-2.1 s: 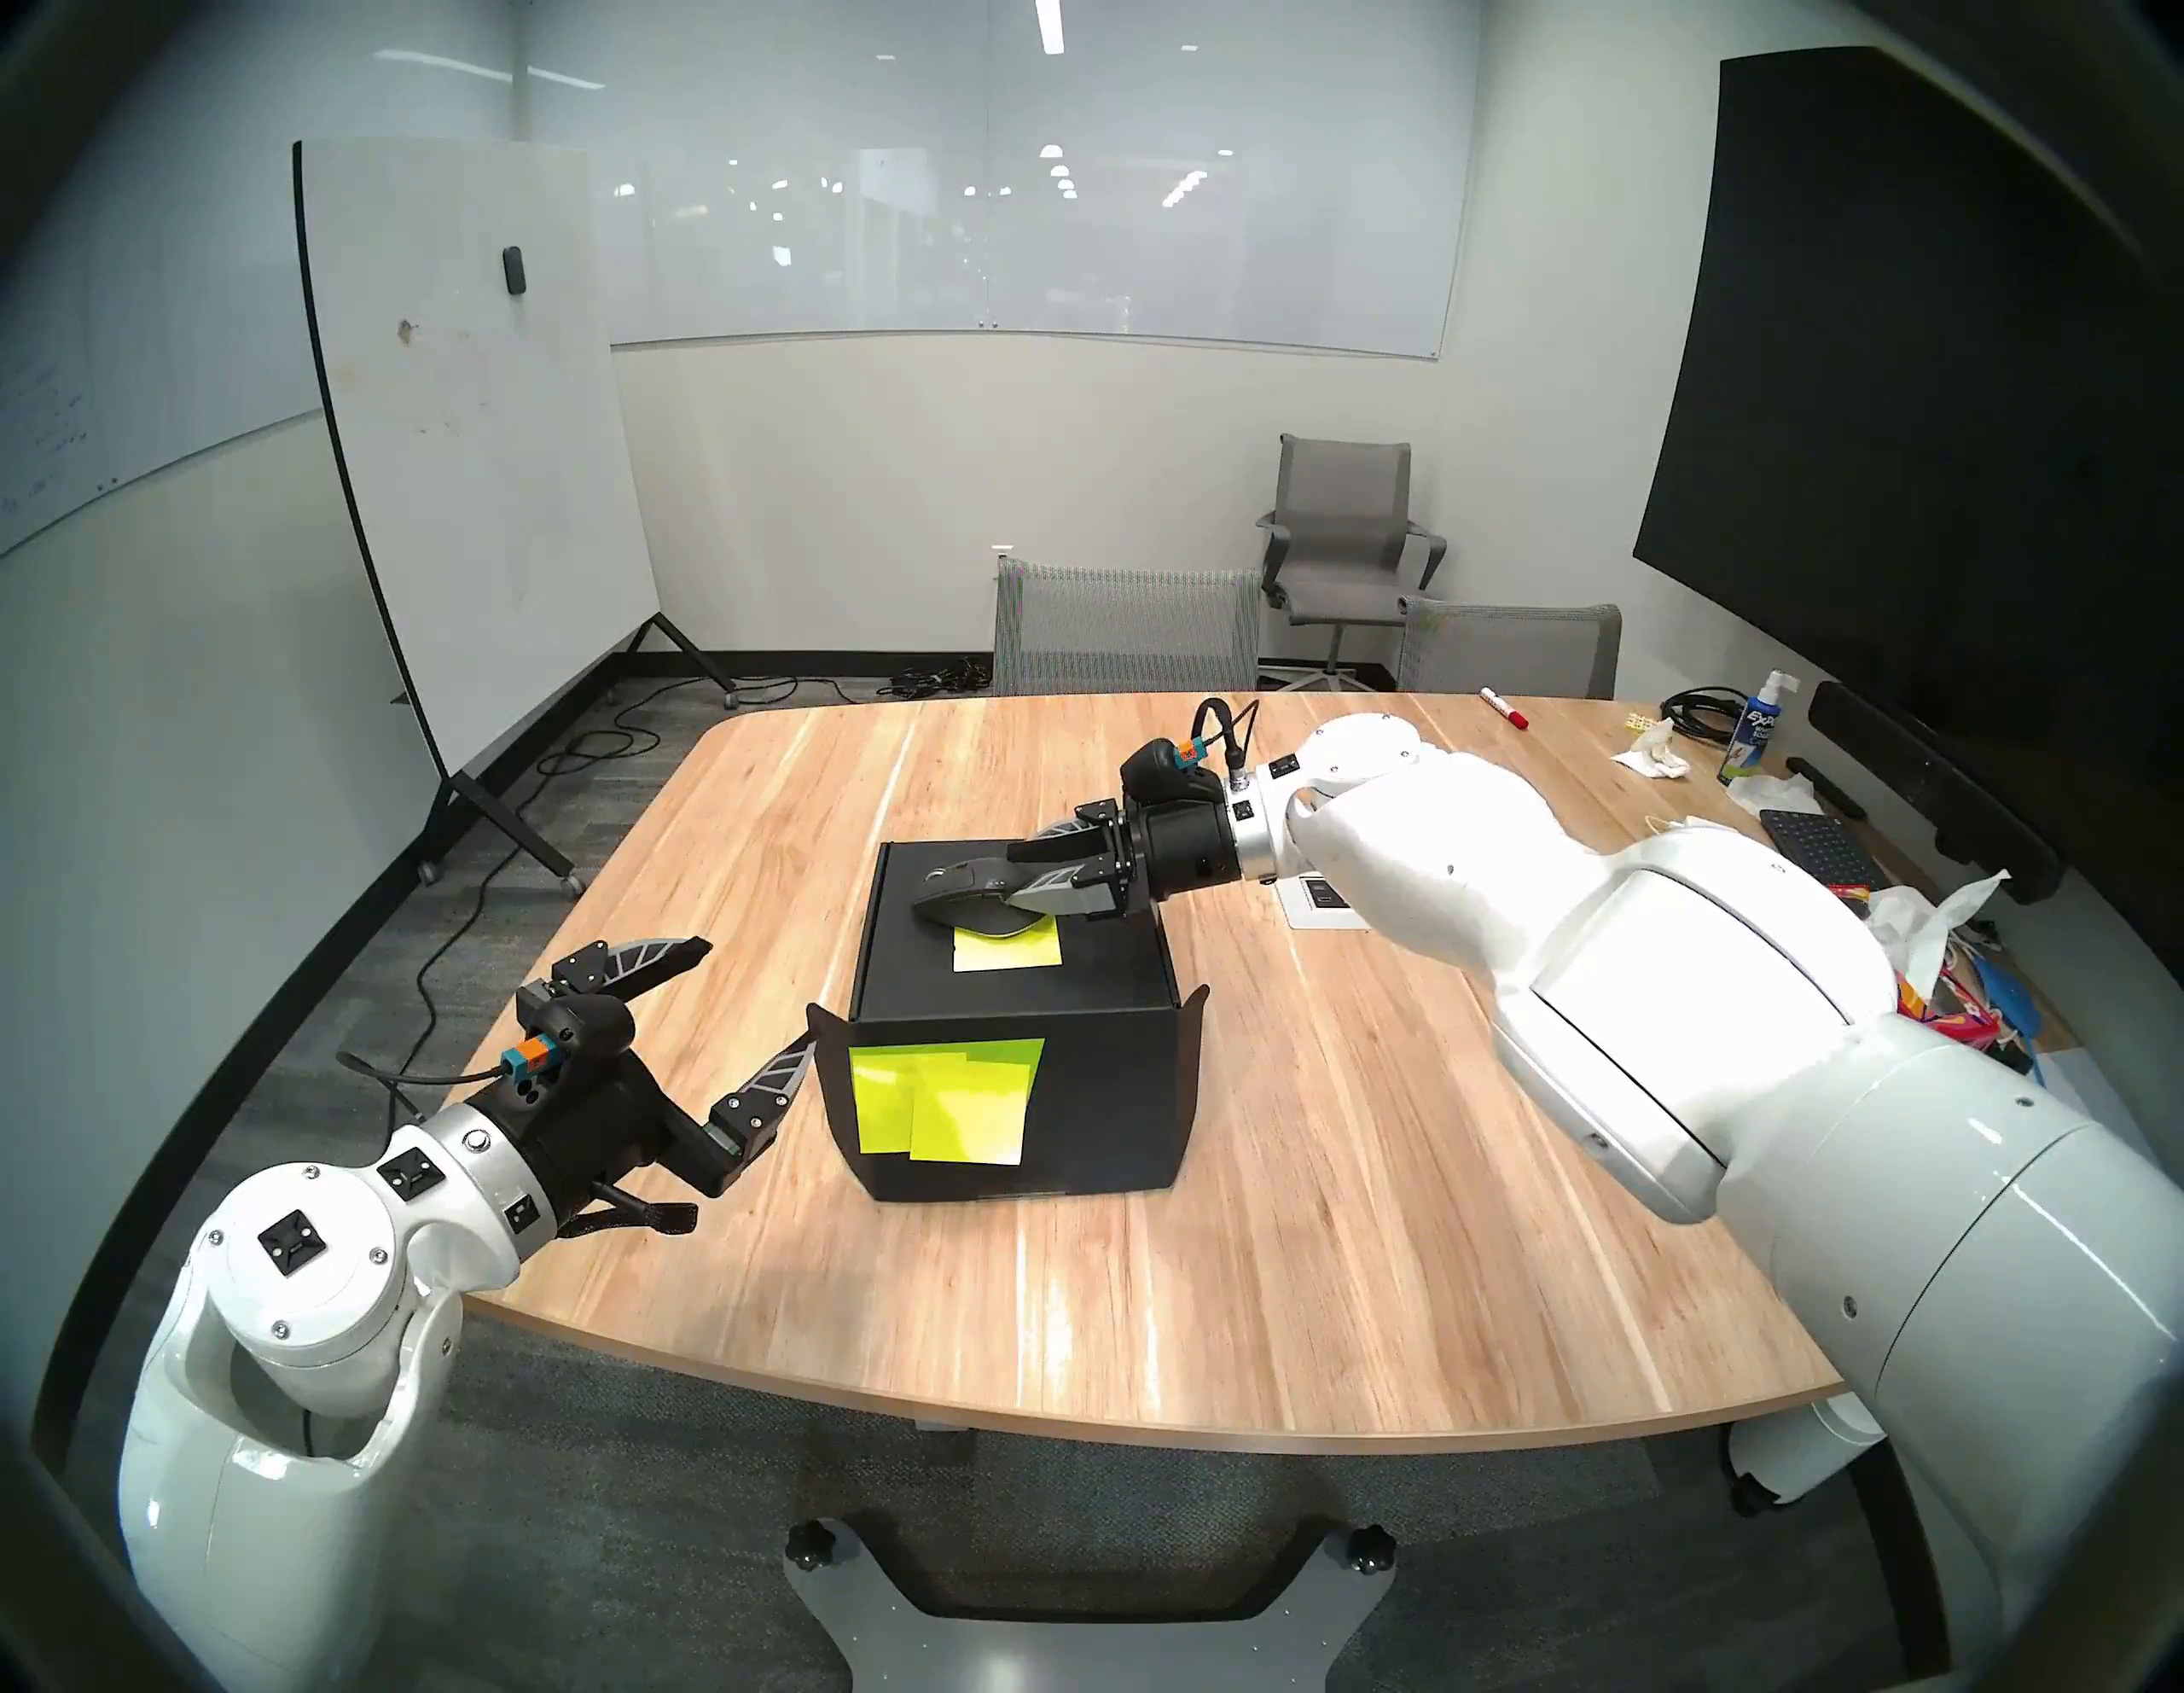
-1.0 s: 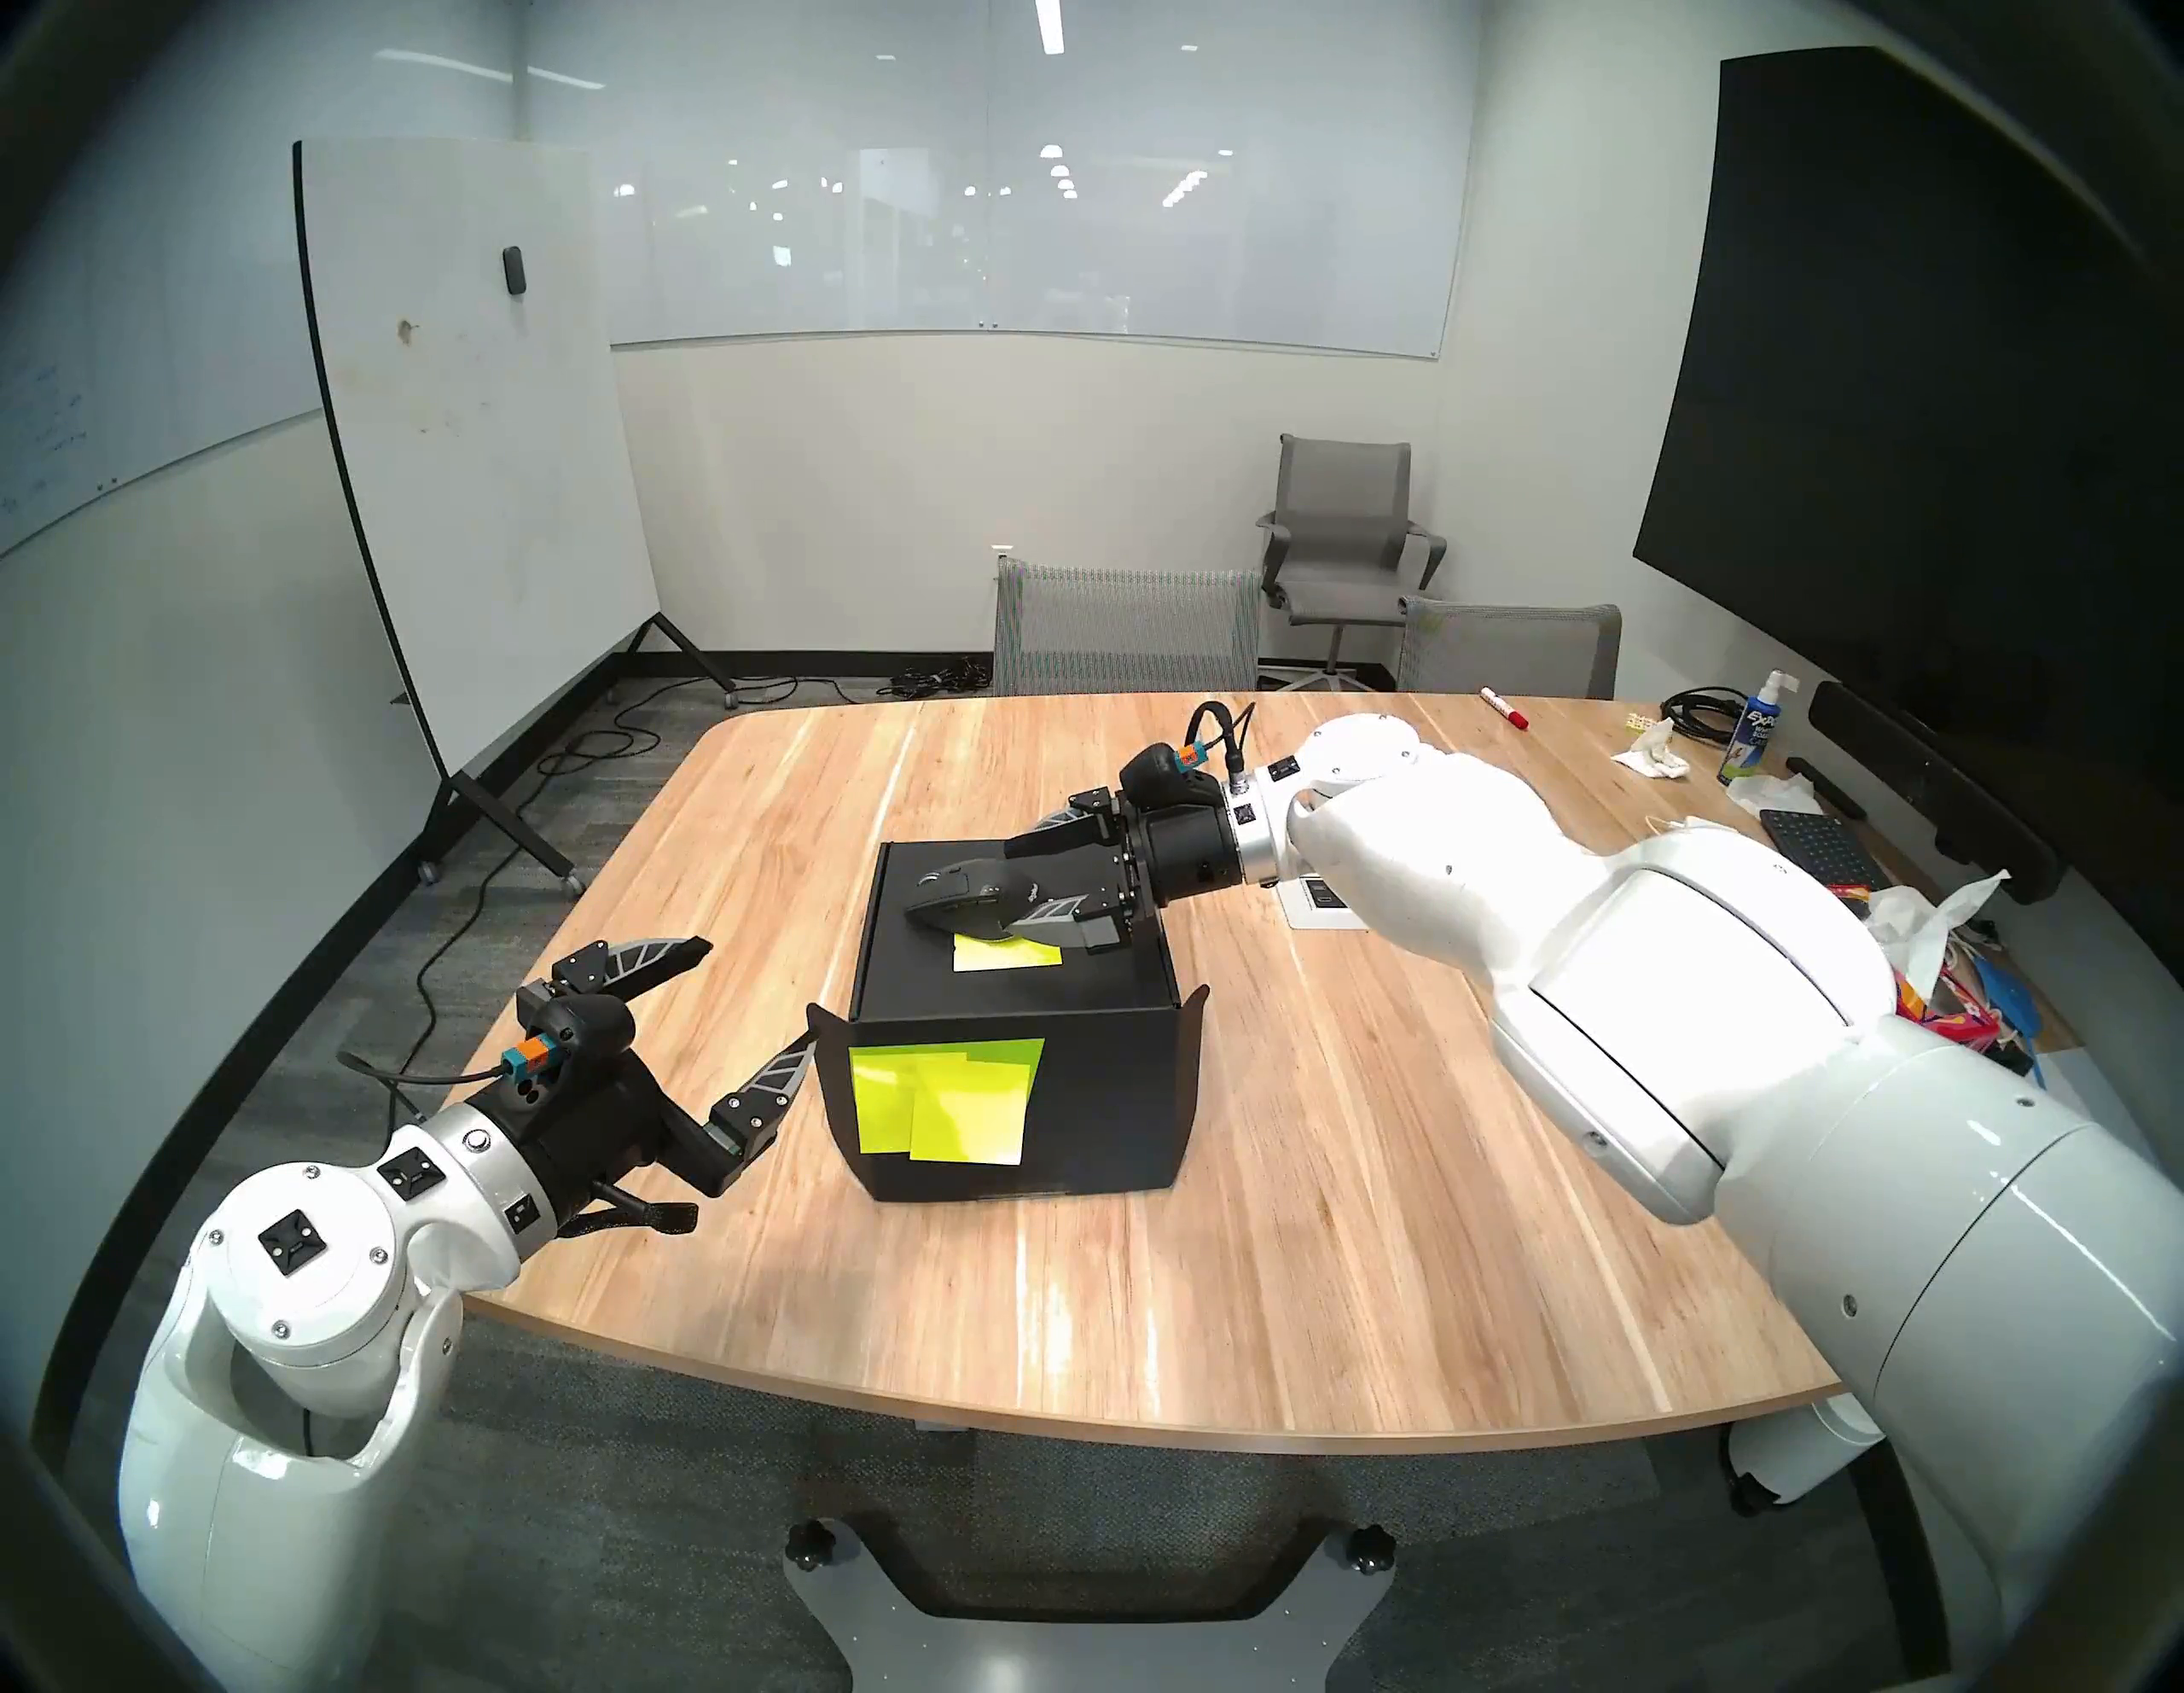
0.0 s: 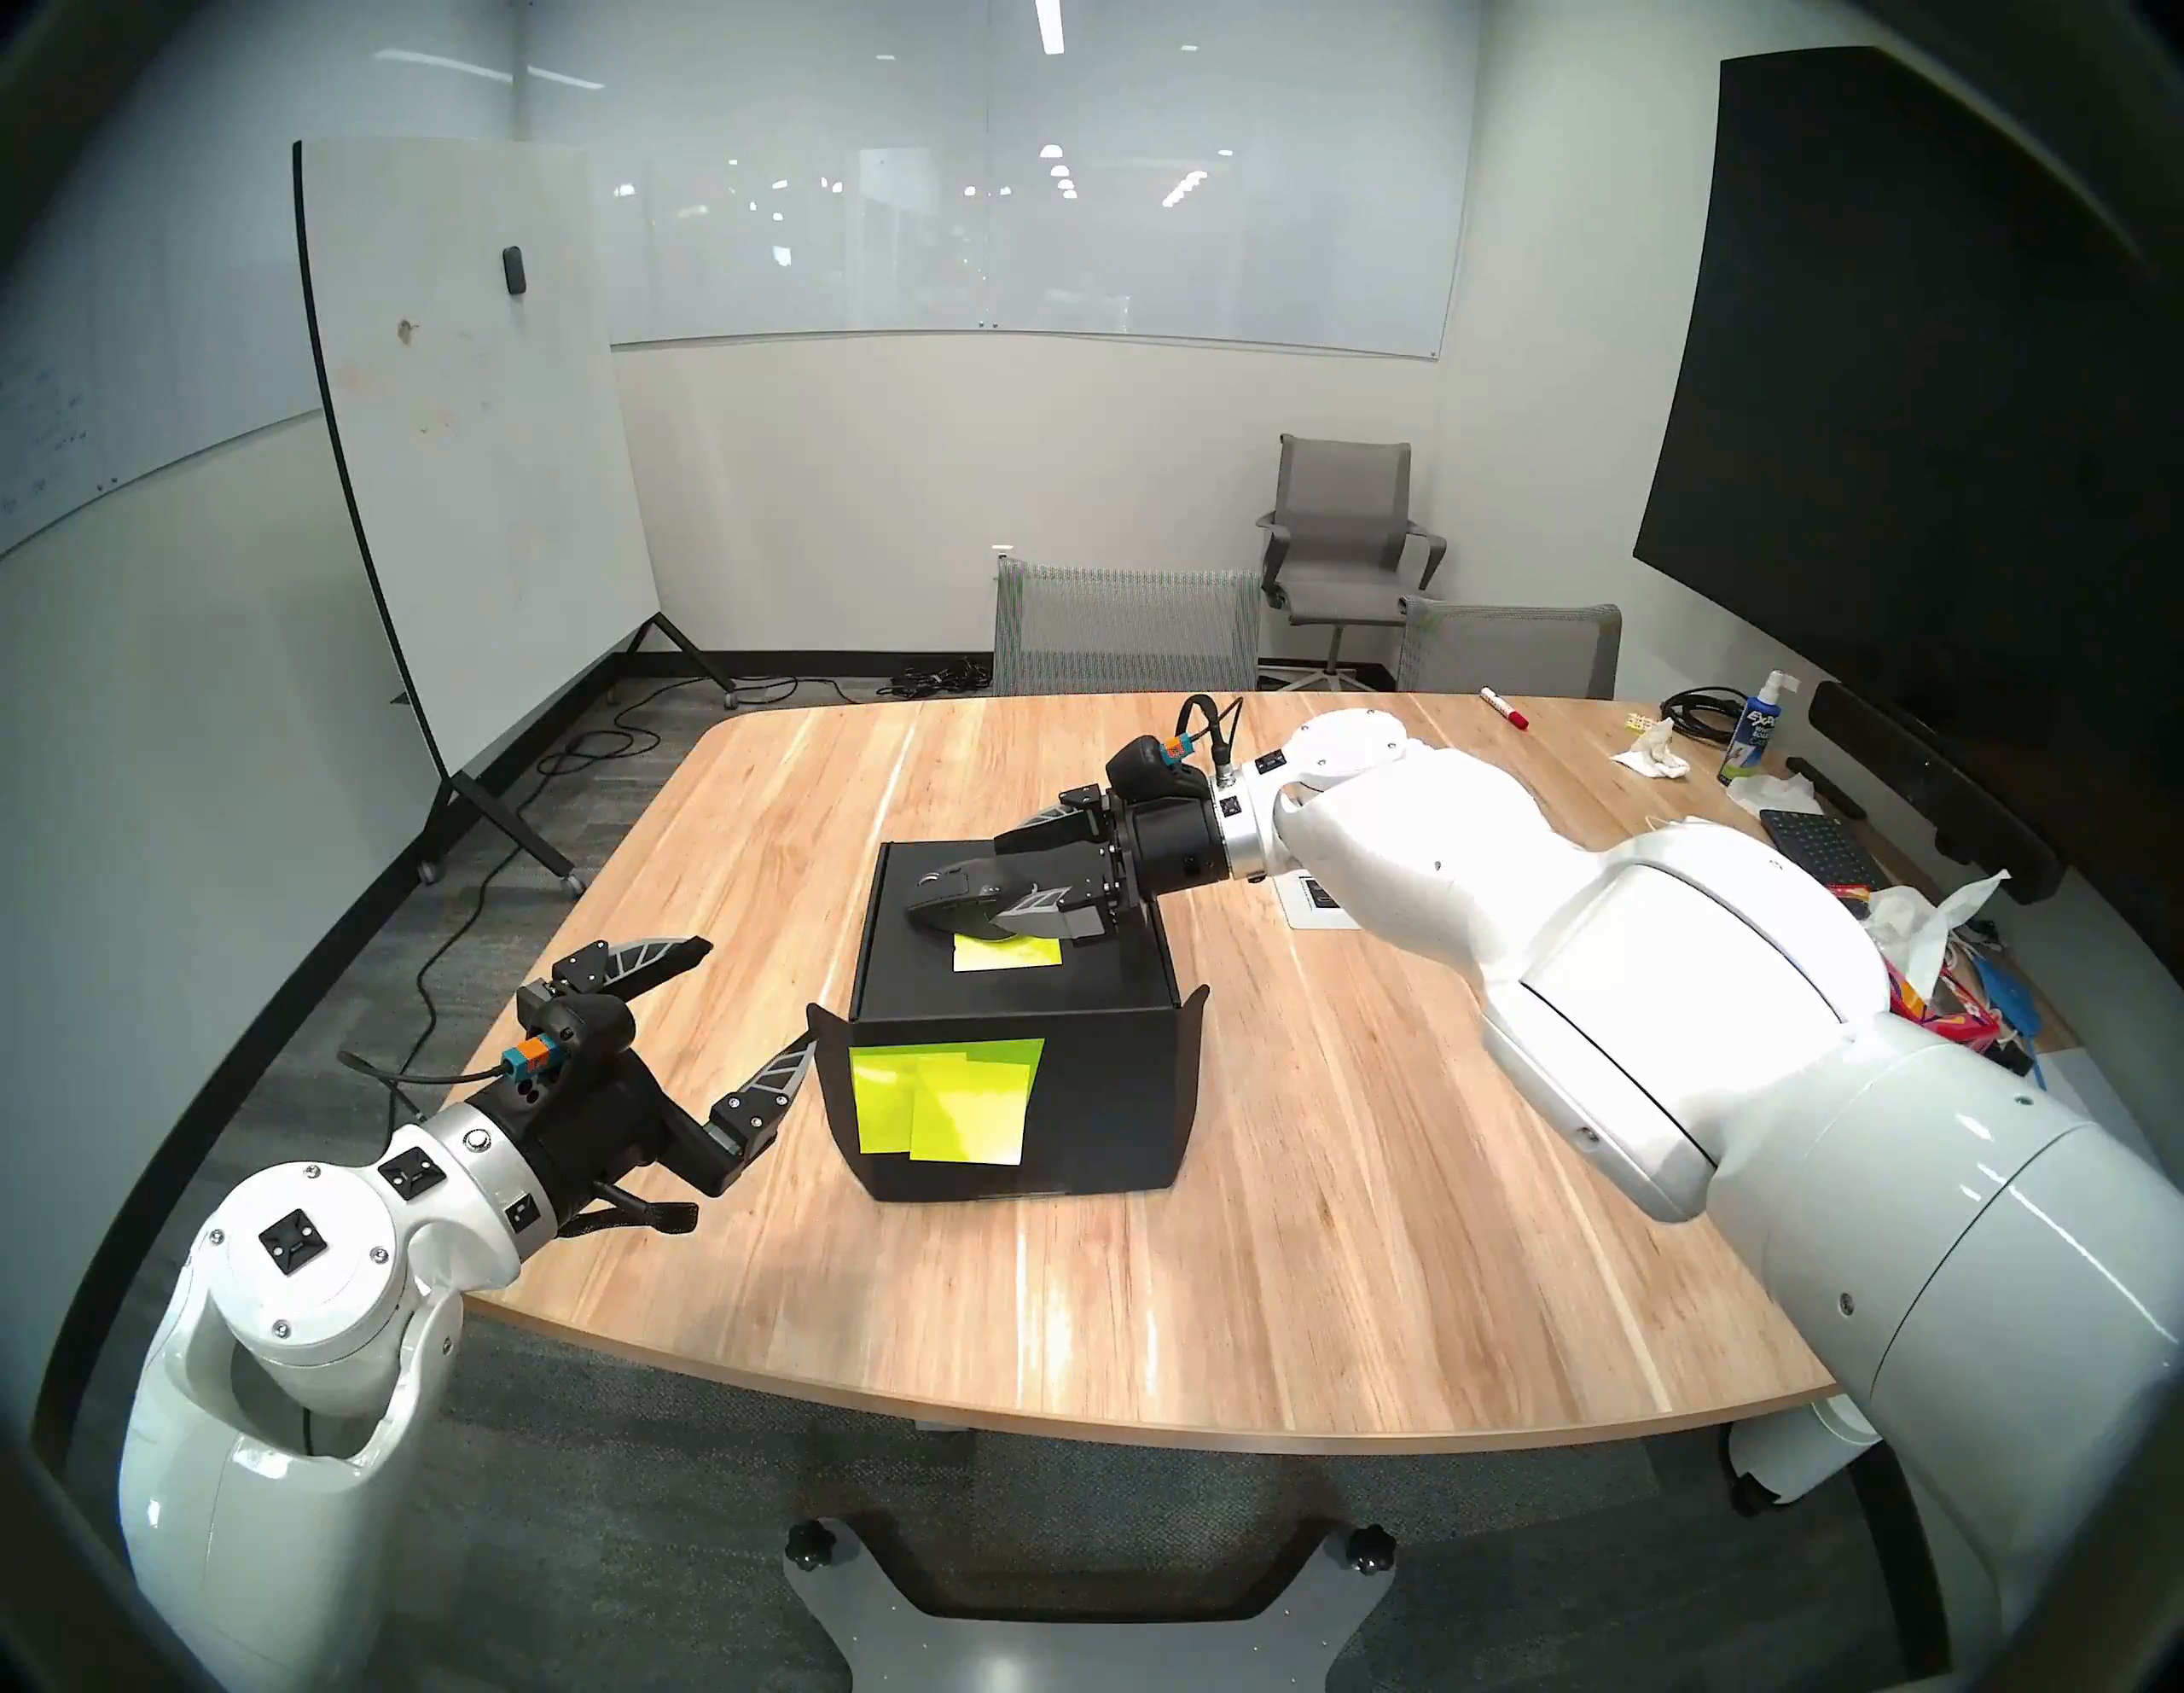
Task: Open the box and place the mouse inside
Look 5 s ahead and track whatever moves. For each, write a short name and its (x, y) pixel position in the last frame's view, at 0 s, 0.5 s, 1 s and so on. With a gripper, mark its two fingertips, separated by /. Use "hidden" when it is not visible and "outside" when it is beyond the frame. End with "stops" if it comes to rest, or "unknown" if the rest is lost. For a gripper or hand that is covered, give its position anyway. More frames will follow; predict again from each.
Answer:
black computer mouse: (973, 898) (973, 898) (973, 898) (973, 898) (970, 900) (967, 901) (976, 901) (997, 903) (1015, 902) stops
robot's right gripper: (995, 852)/(989, 917) (987, 849)/(978, 913) (980, 853)/(967, 915) (980, 861)/(965, 921) (980, 869)/(965, 924) (976, 876)/(967, 907) (984, 879)/(977, 907) (1007, 880)/(1003, 908) (1026, 878)/(1025, 907) (1041, 870)/(1041, 901) (1043, 882)/(1046, 914)

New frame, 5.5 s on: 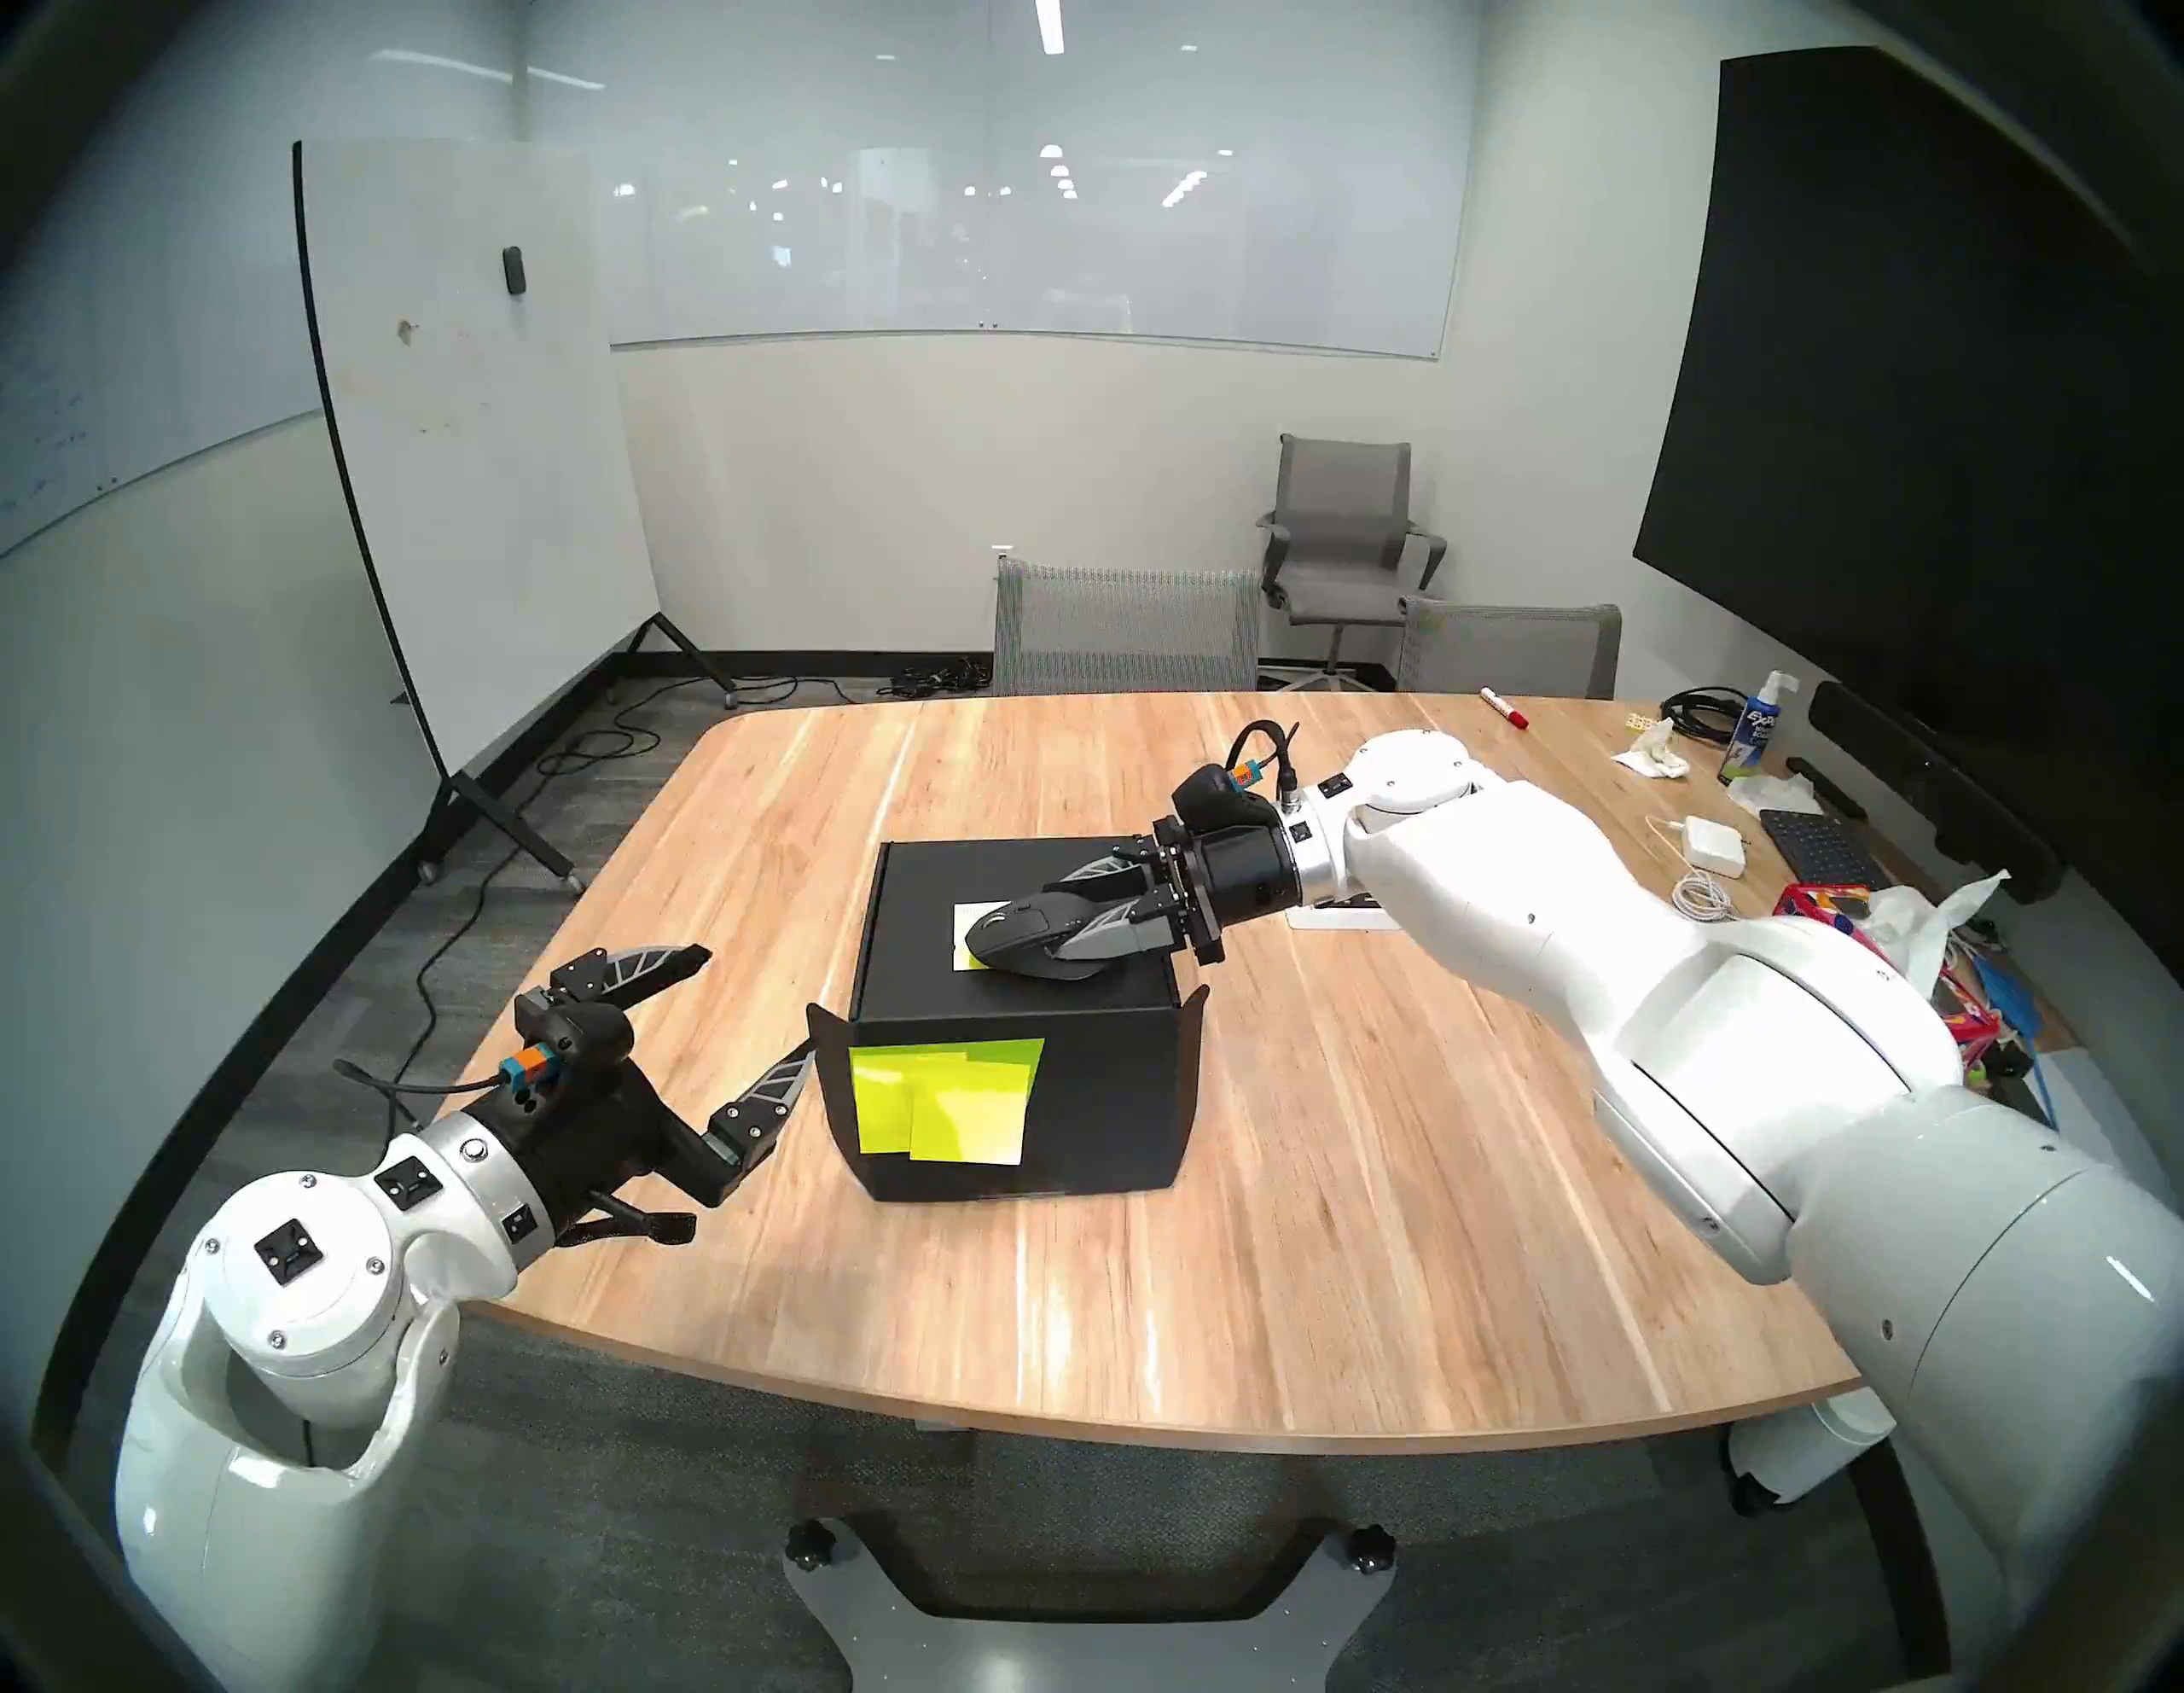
black computer mouse: (1041, 935) (1045, 937) (1053, 950) (1073, 951) (1108, 946) (1132, 954) (1158, 961) (1186, 985) (1224, 1023) (1281, 1062) (1305, 1077)
robot's right gripper: (1048, 909)/(1053, 941) (1056, 908)/(1062, 941) (1062, 928)/(1071, 962) (1084, 925)/(1088, 960) (1121, 916)/(1114, 948) (1147, 926)/(1134, 959) (1169, 932)/(1152, 966) (1204, 953)/(1185, 987) (1234, 993)/(1210, 1029) (1299, 1038)/(1274, 1070) (1322, 1057)/(1299, 1087)

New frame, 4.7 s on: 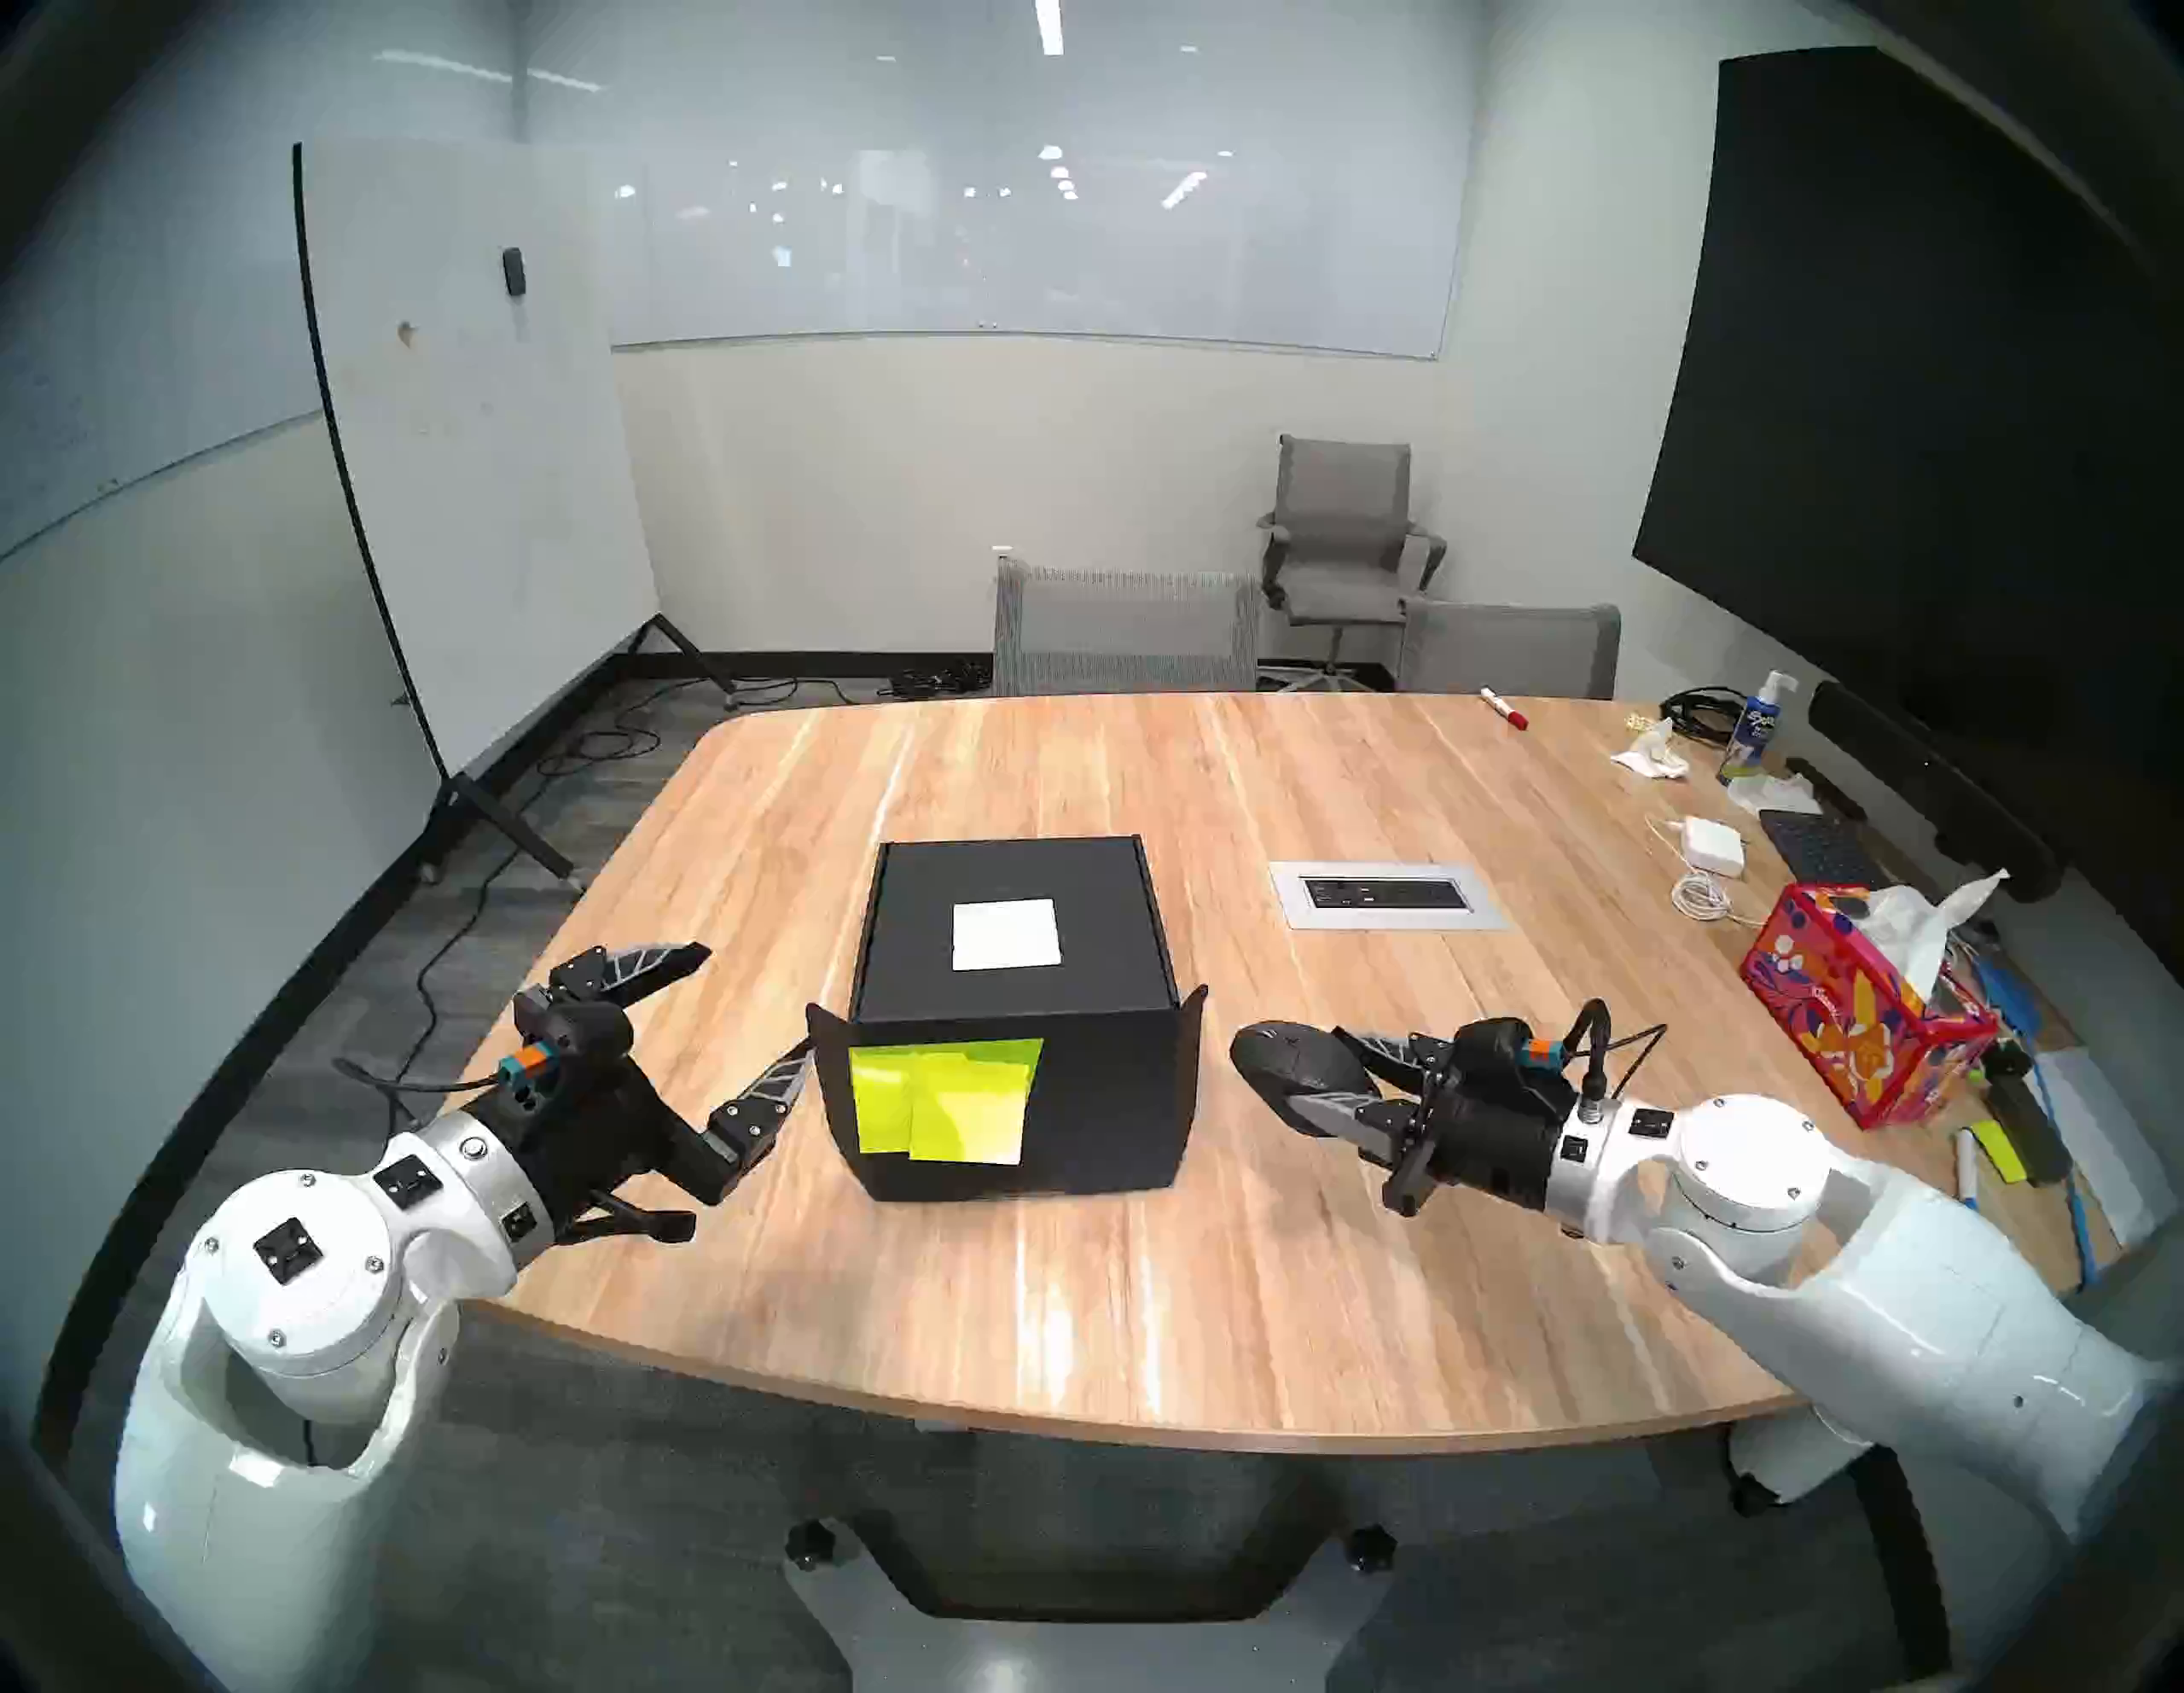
black computer mouse: (1307, 1075) (1304, 1078) (1293, 1086) (1297, 1123) (1304, 1155) (1299, 1164) (1289, 1179) (1287, 1185) stops
robot's right gripper: (1320, 1051)/(1296, 1082) (1318, 1053)/(1295, 1083) (1304, 1057)/(1281, 1085) (1315, 1103)/(1290, 1130) (1320, 1133)/(1295, 1158) (1317, 1137)/(1292, 1161) (1305, 1155)/(1281, 1179) (1304, 1162)/(1279, 1186) stops

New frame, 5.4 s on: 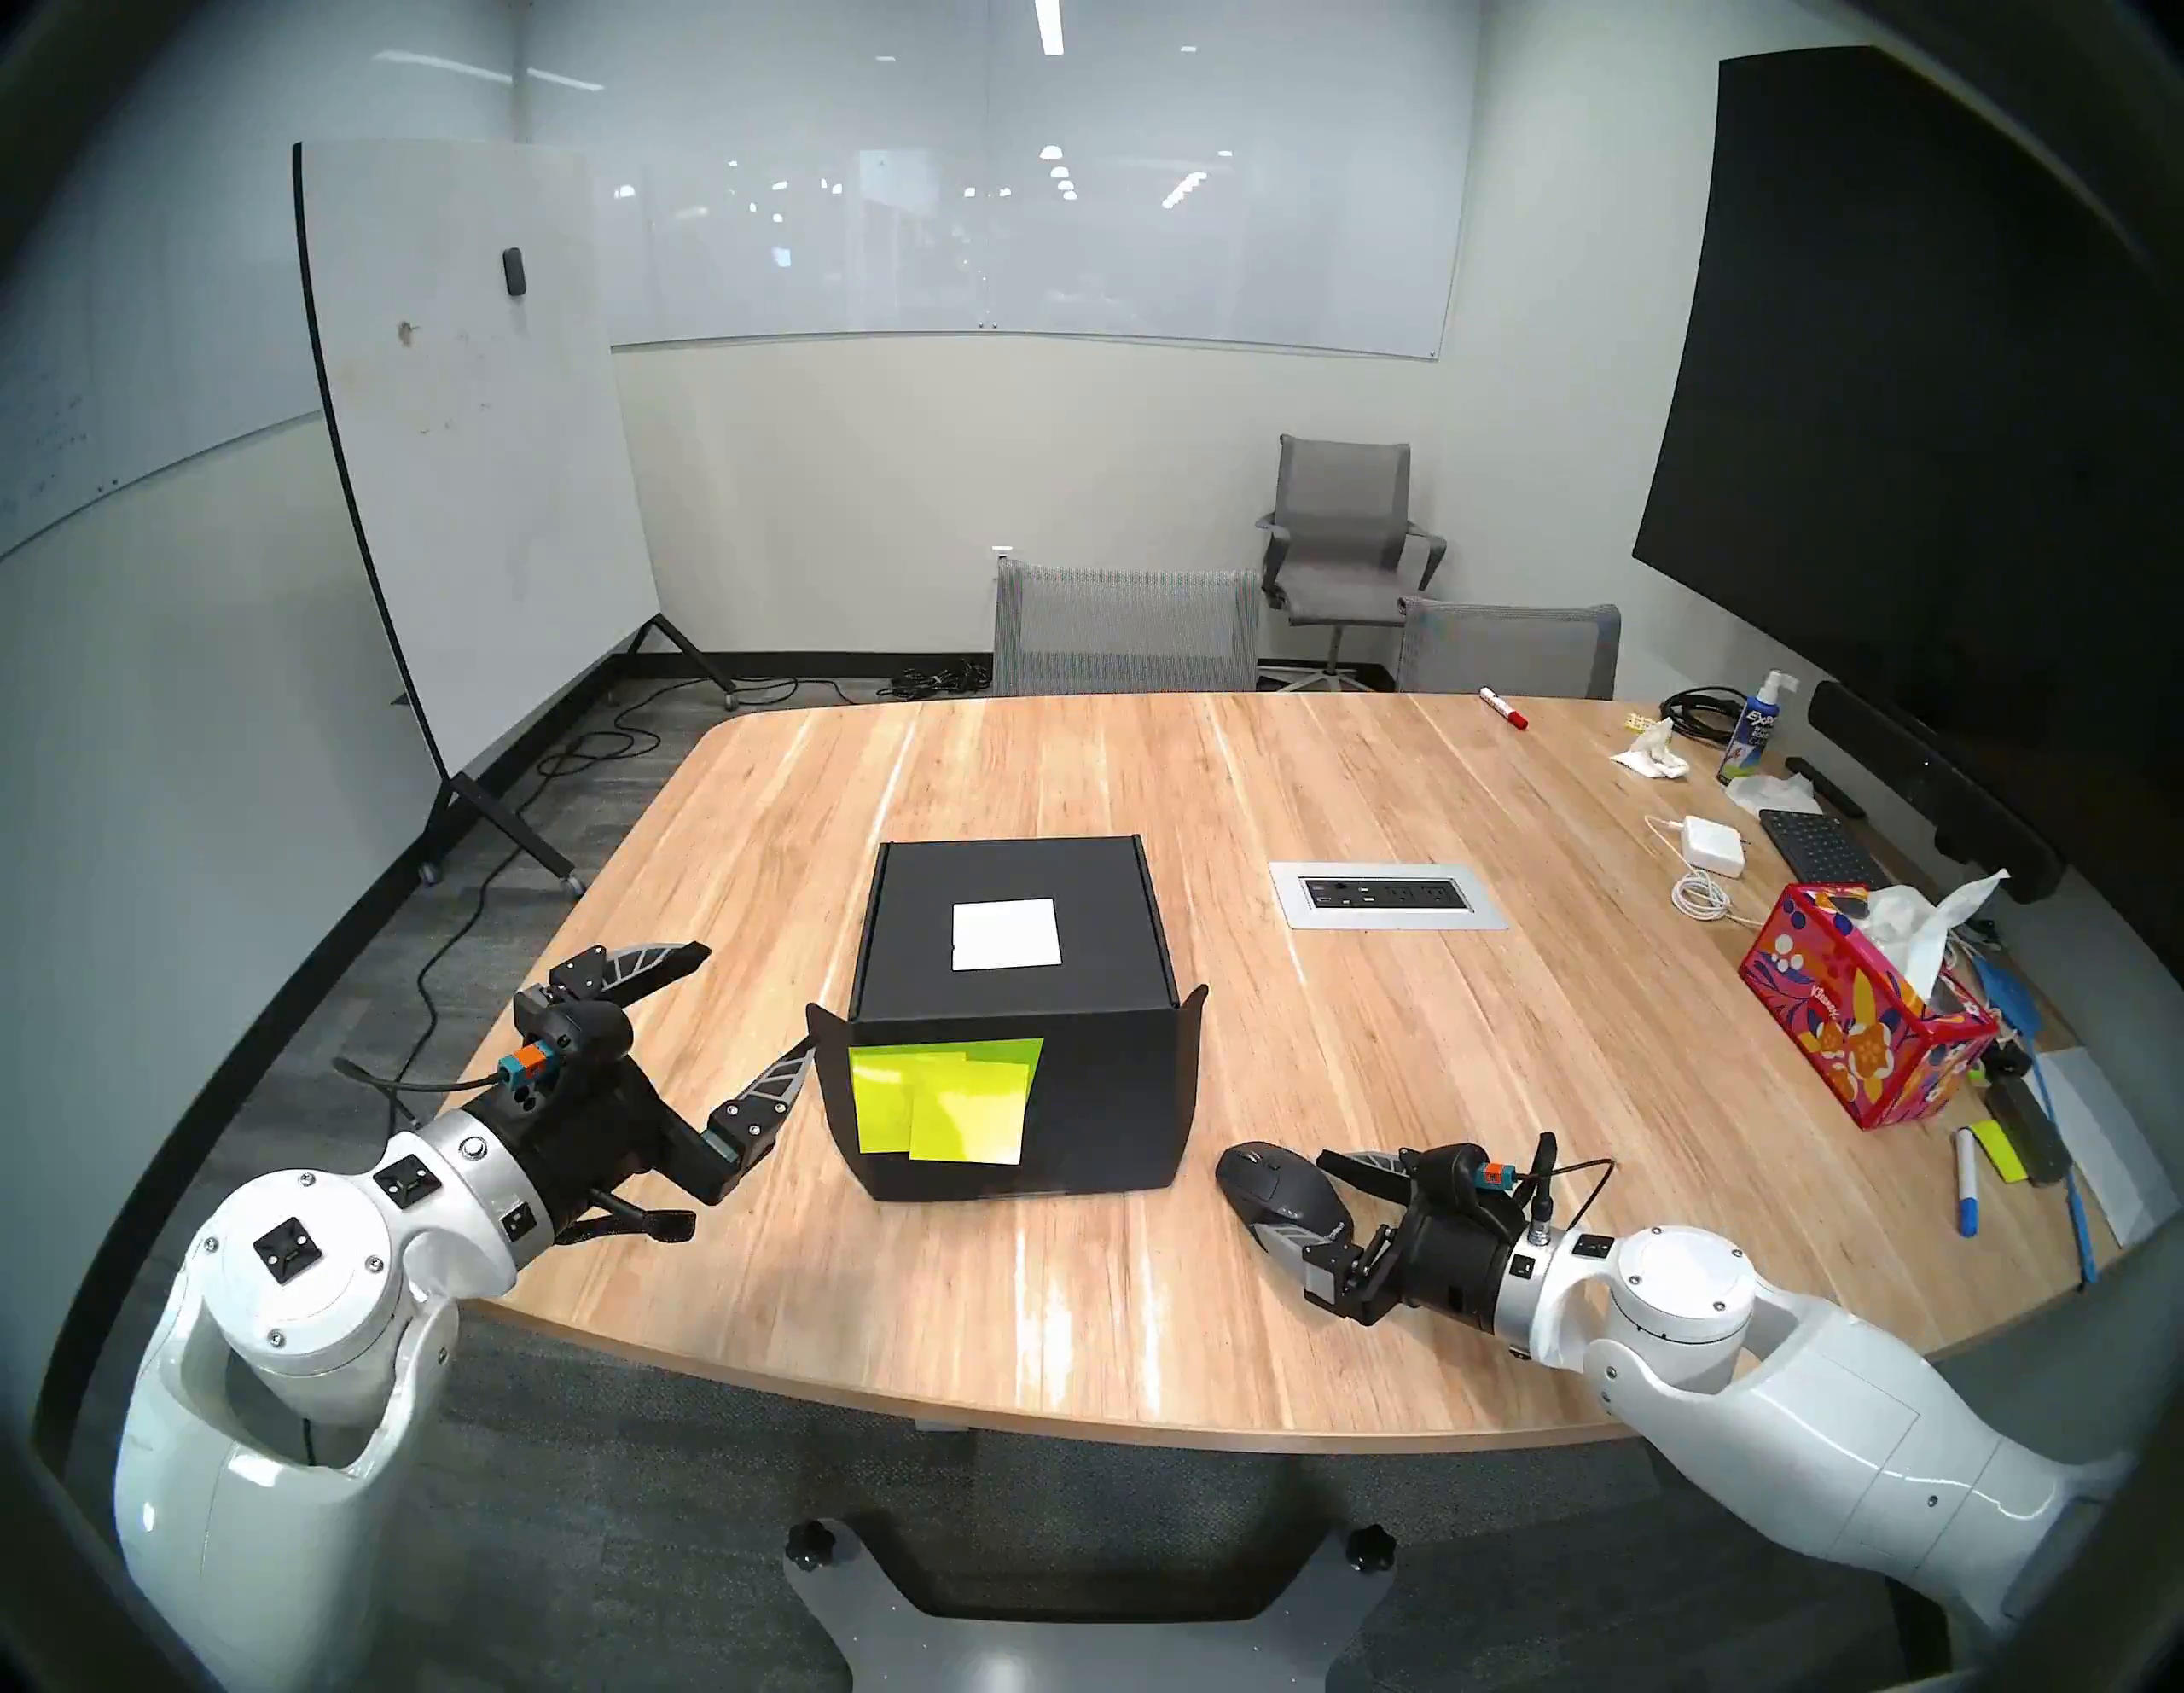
robot's right gripper: (1304, 1173)/(1265, 1209) (1320, 1162)/(1261, 1219) (1337, 1142)/(1277, 1202) (1333, 1108)/(1271, 1174) (1328, 1093)/(1263, 1167) stops

